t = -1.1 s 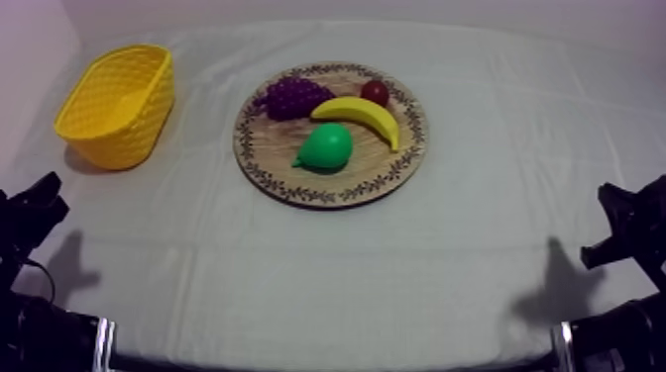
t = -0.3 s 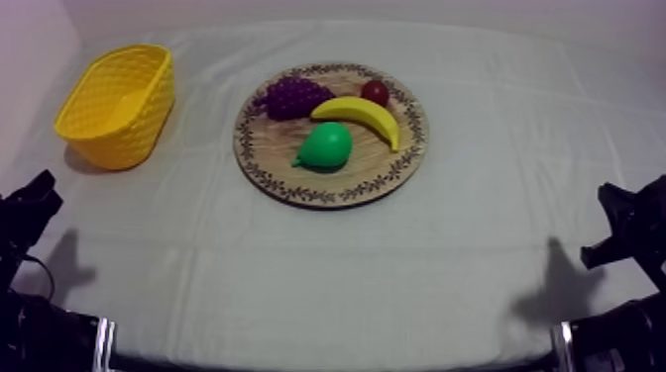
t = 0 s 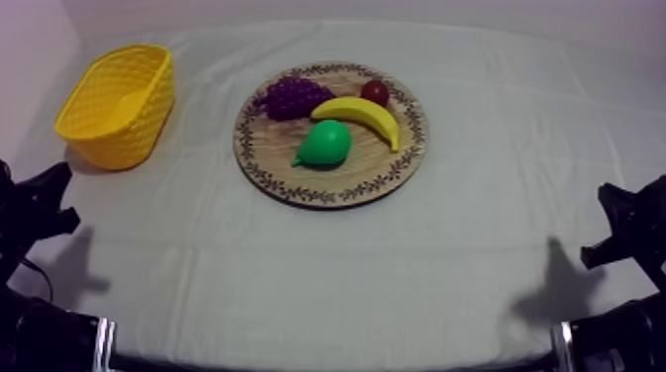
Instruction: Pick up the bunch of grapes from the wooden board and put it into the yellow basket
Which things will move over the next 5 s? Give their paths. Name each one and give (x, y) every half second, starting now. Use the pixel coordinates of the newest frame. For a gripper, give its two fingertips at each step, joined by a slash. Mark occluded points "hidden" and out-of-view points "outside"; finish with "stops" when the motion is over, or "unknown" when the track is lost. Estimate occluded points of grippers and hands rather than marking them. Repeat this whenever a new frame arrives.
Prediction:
robot's left gripper: (68, 178)/(68, 178) (83, 125)/(83, 125) (146, 61)/(146, 61) (229, 31)/(229, 31) (282, 19)/(282, 20) (273, 12)/(288, 52) (277, 23)/(297, 75) (279, 53)/(299, 100) (286, 71)/(306, 117) (295, 85)/(310, 117) (295, 79)/(311, 111)

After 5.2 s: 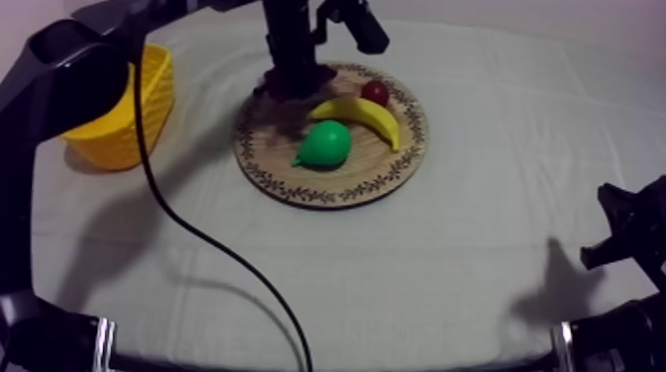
purple bunch of grapes: (296, 80) (263, 63) (216, 46) (144, 37) (110, 46) (106, 67) (115, 88) (126, 118) (130, 118) stops
robot's left gripper: (291, 68)/(310, 100) (268, 40)/(293, 74) (203, 36)/(235, 63) (123, 31)/(160, 42) (79, 40)/(117, 43) (89, 68)/(125, 71) (101, 90)/(136, 93) (90, 91)/(137, 93) (81, 87)/(117, 87) (64, 111)/(88, 113) (57, 167)/(58, 167)

